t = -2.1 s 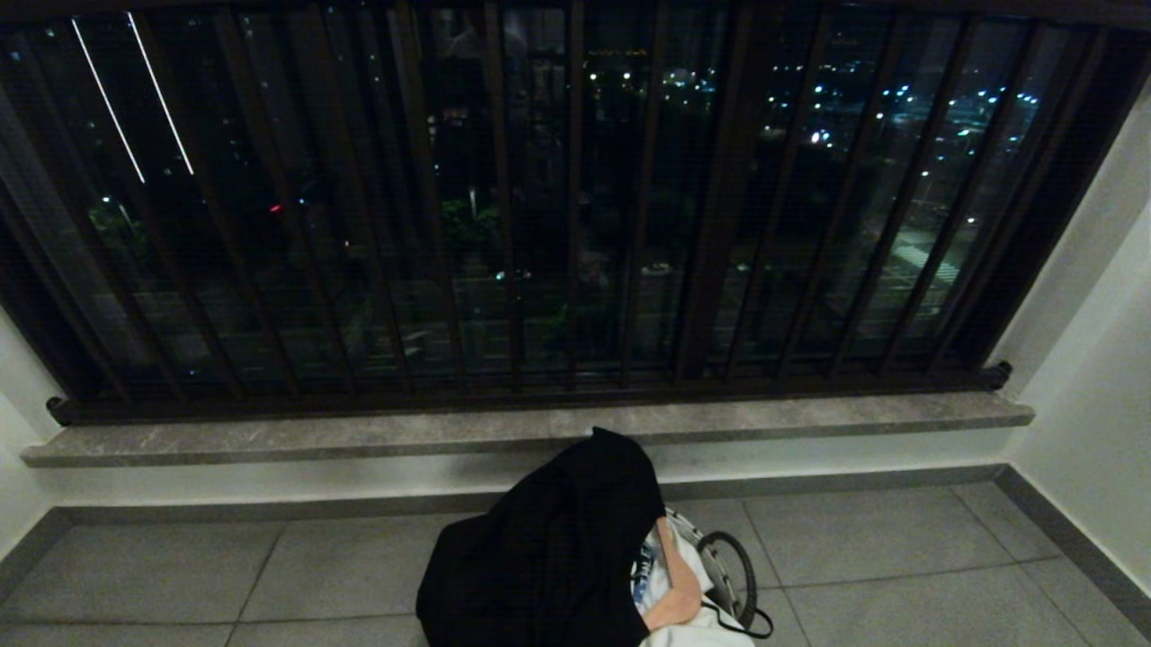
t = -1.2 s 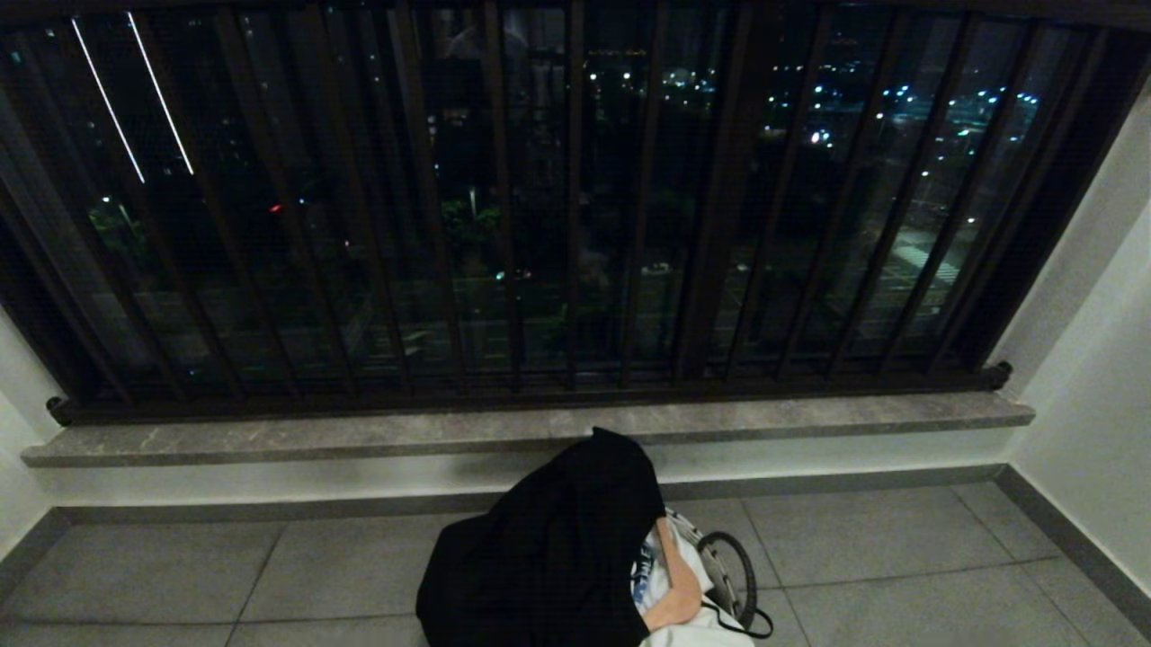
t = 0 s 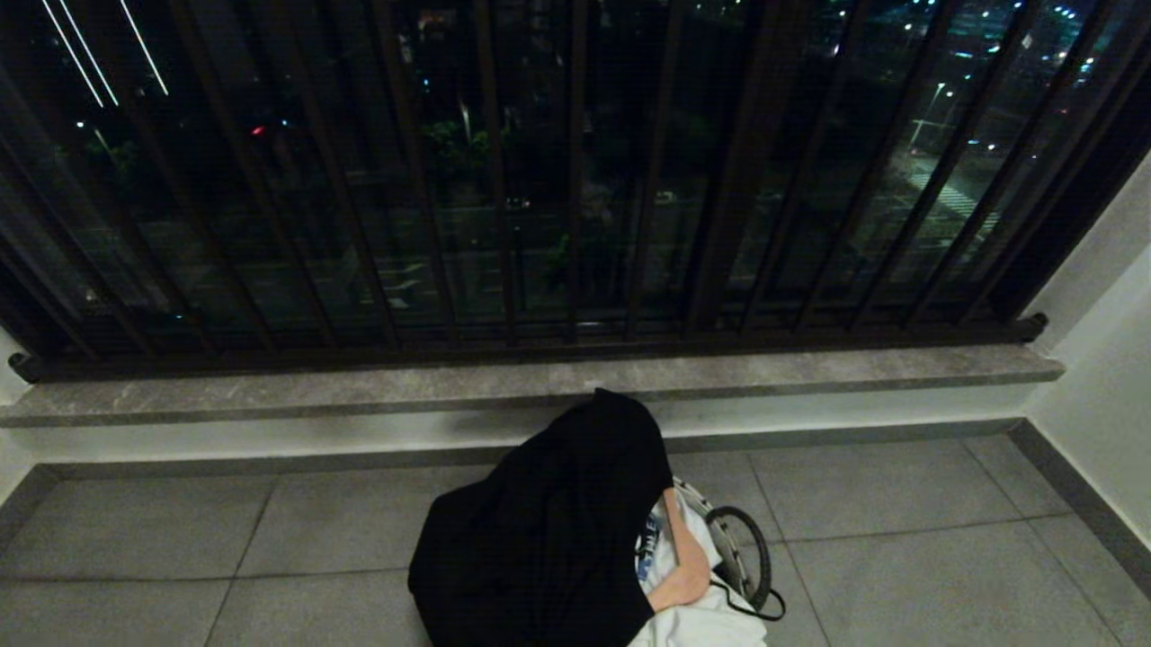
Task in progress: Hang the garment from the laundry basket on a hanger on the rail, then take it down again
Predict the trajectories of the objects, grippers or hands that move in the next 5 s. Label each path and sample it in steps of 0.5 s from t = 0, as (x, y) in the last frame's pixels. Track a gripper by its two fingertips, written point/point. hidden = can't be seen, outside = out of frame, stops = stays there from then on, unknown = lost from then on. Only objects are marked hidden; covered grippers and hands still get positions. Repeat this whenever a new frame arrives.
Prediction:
black T-shirt on wooden hanger: (552, 536) (550, 522) (550, 509) (550, 498) stops
left gripper: outside outside outside outside outside outside outside outside (450, 622)/(399, 557) (592, 600)/(533, 542) (671, 585)/(608, 532)

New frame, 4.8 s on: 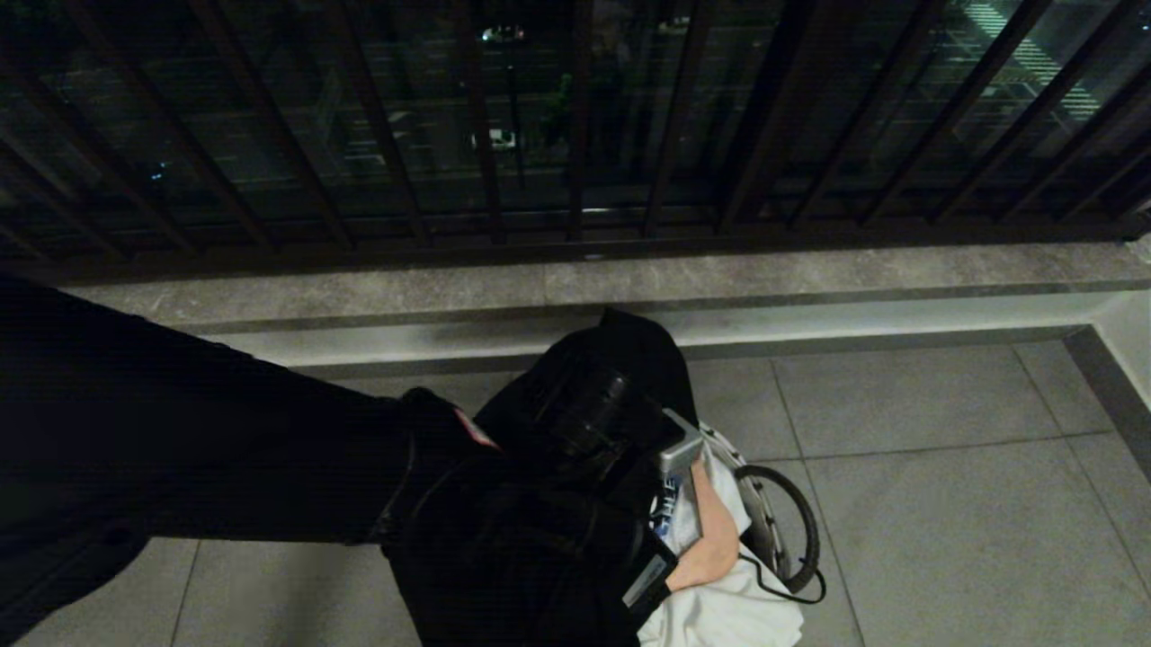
left gripper: (662, 586)/(599, 532) (685, 585)/(622, 531) (704, 587)/(642, 535) (713, 593)/(652, 543) (712, 590)/(655, 543) (706, 583)/(656, 544) (694, 573)/(667, 554) (696, 583)/(682, 572) stops

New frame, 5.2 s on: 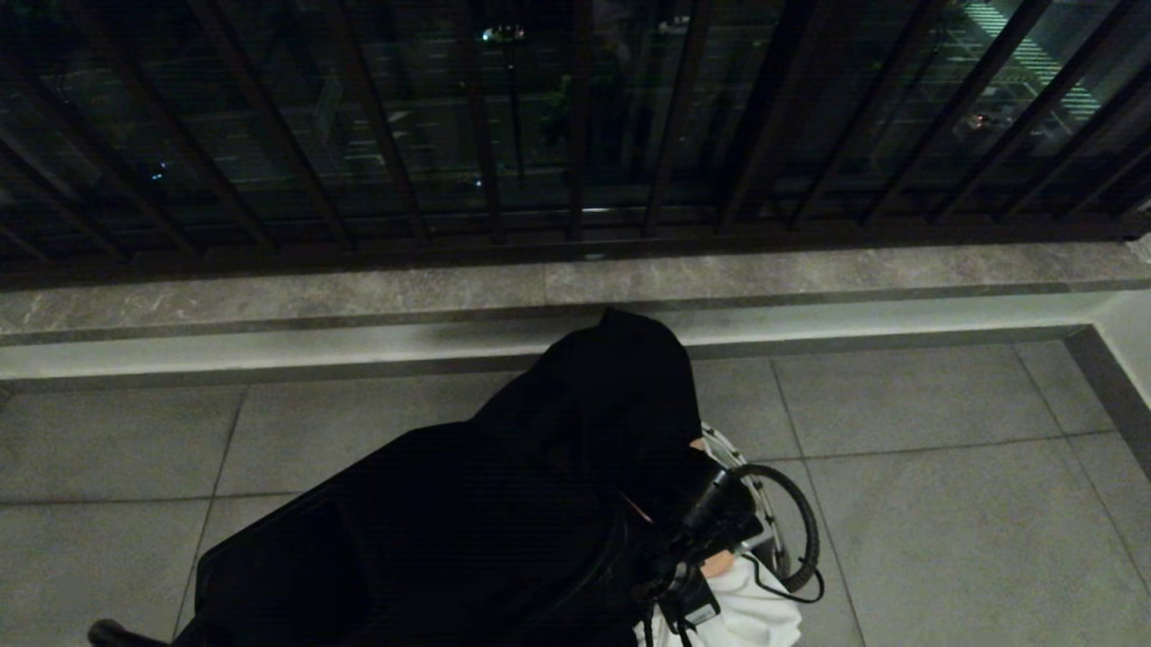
black T-shirt on wooden hanger: (550, 494) (551, 492) (559, 487) (564, 480) (545, 467) (510, 447) (458, 434) (364, 440) (265, 446) (201, 460) (198, 469)
left gripper: (694, 586)/(685, 577) (699, 577)/(689, 568) (736, 550)/(723, 541) (740, 528)/(726, 519) (713, 491)/(697, 483) (666, 433)/(646, 430) (571, 381)/(549, 385) (418, 381)/(397, 377) (286, 428)/(272, 394) outside outside

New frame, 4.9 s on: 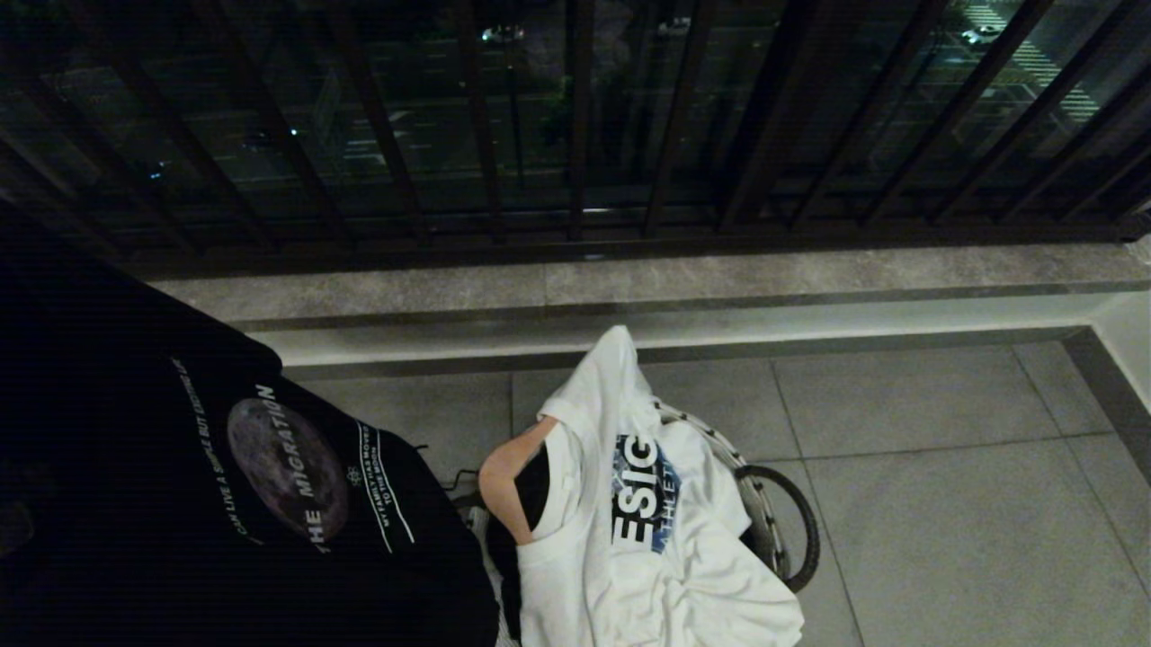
black T-shirt on wooden hanger: (198, 471) (198, 464) (195, 466) (190, 471) (183, 478) (176, 488) (166, 497) (158, 503) (148, 506) (130, 507) (107, 513)

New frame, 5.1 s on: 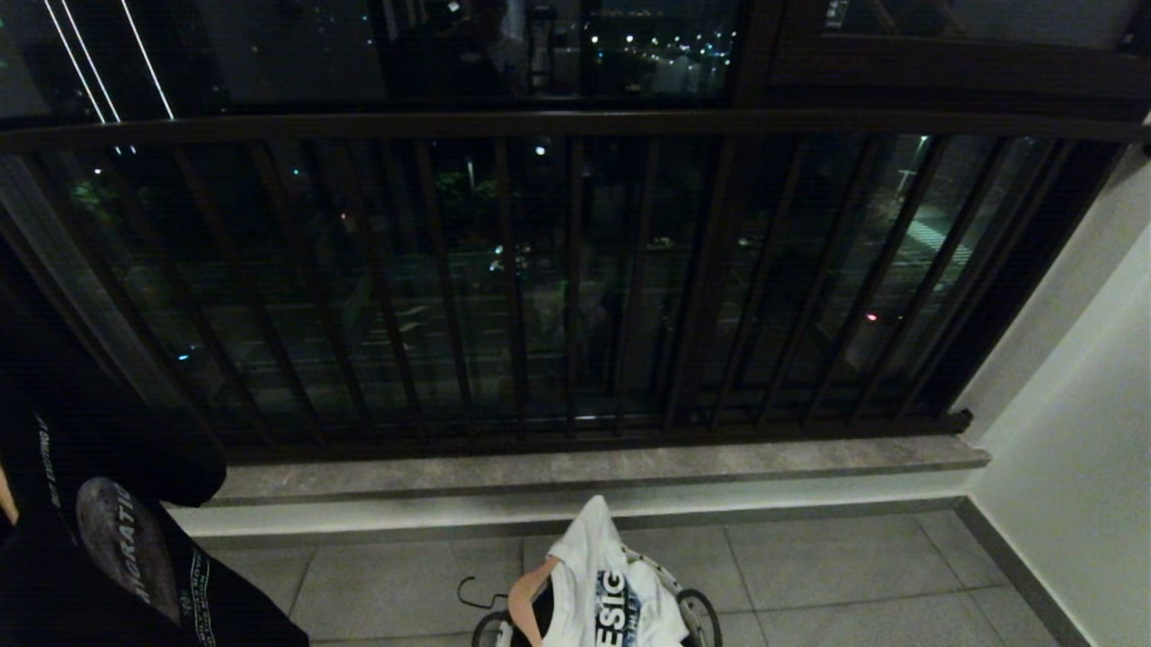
black T-shirt on wooden hanger: (104, 514) (108, 521) (109, 527) (103, 528) (104, 528) (109, 524) (112, 522) (103, 527) (101, 528) (97, 533) (65, 550)

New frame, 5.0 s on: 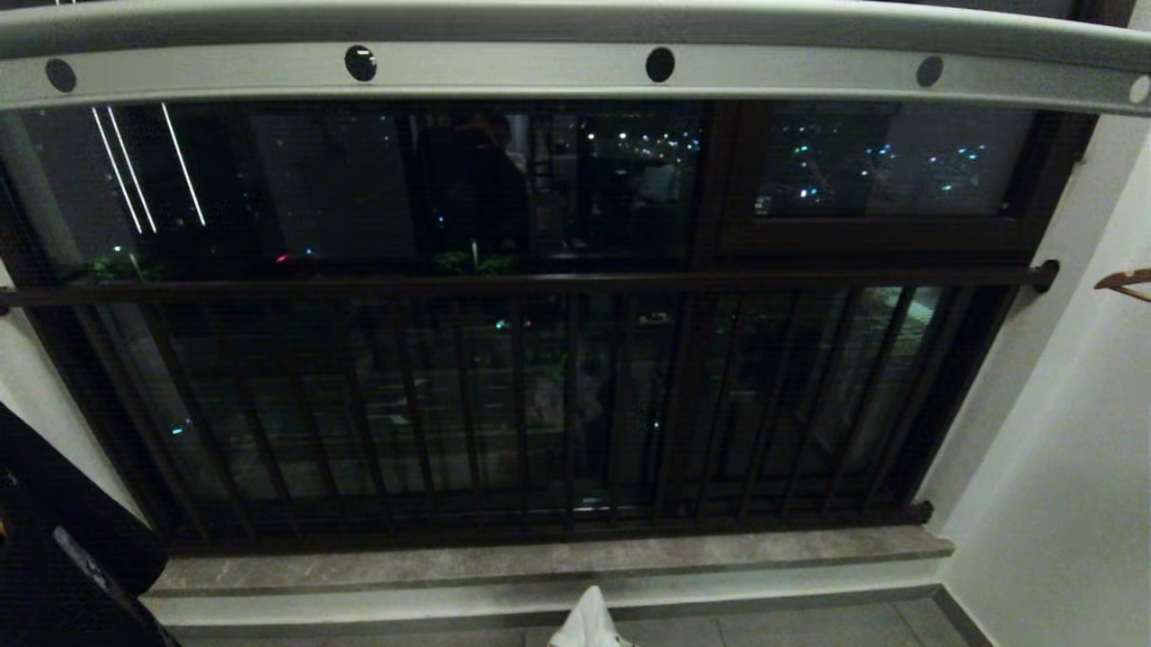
black T-shirt on wooden hanger: (65, 550) (51, 574) (58, 570) (67, 565) (144, 503) (227, 442) (267, 445) (307, 449) (375, 457) (432, 457) (455, 458)
left gripper: outside outside outside outside outside (184, 200)/(173, 221) (215, 218)/(205, 236) (246, 235)/(236, 250) (325, 256)/(314, 268) (398, 281)/(387, 290) (433, 295)/(423, 302)

